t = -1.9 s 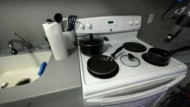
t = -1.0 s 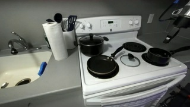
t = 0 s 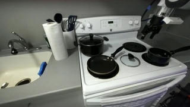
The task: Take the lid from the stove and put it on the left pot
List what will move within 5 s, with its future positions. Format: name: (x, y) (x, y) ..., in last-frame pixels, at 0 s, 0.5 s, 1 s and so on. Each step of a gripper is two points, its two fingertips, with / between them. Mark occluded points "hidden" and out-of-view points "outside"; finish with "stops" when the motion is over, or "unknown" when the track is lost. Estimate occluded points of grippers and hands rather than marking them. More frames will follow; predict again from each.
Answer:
black two-finger gripper: (142, 39)/(151, 38) (136, 40)/(147, 40) (132, 44)/(143, 43) (127, 48)/(139, 47) (124, 51)/(136, 49) (123, 53)/(135, 51) (123, 55)/(134, 54) (124, 57)/(135, 56) (128, 58)/(138, 56) (128, 58)/(138, 55) (126, 55)/(136, 54)

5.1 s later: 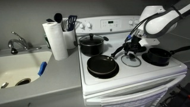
black two-finger gripper: (126, 55)/(135, 53) (123, 55)/(132, 54) (126, 55)/(137, 54) (127, 57)/(138, 56) (129, 59)/(139, 58) (131, 60)/(138, 59) (132, 61)/(137, 60) (132, 61)/(137, 60) (130, 60)/(140, 58) (132, 58)/(142, 56) (131, 57)/(141, 55)

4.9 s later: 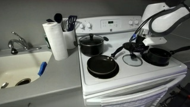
small glass lid with black knob: (132, 60) (132, 60) (132, 60) (132, 60) (132, 60) (135, 58) (134, 54) (136, 50) (139, 49) (146, 48) (154, 48)
black two-finger gripper: (132, 58)/(142, 55) (129, 55)/(139, 54) (129, 57)/(136, 57) (130, 58)/(134, 57) (131, 58)/(135, 57) (133, 56)/(137, 55) (132, 52)/(136, 51) (134, 49)/(138, 48) (137, 46)/(141, 46) (143, 45)/(147, 45) (151, 45)/(155, 45)

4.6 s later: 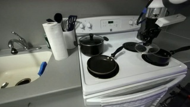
small glass lid with black knob: (147, 48) (156, 48) (163, 47) (163, 45) (162, 46) (161, 49) (160, 51) (159, 52) (161, 53) stops
black two-finger gripper: (144, 45)/(148, 45) (153, 45)/(157, 45) (160, 44)/(164, 44) (162, 42)/(165, 43) (161, 43)/(165, 44) (160, 46)/(164, 47) (159, 47)/(163, 48) (158, 49)/(162, 49) (159, 50)/(163, 50) stops

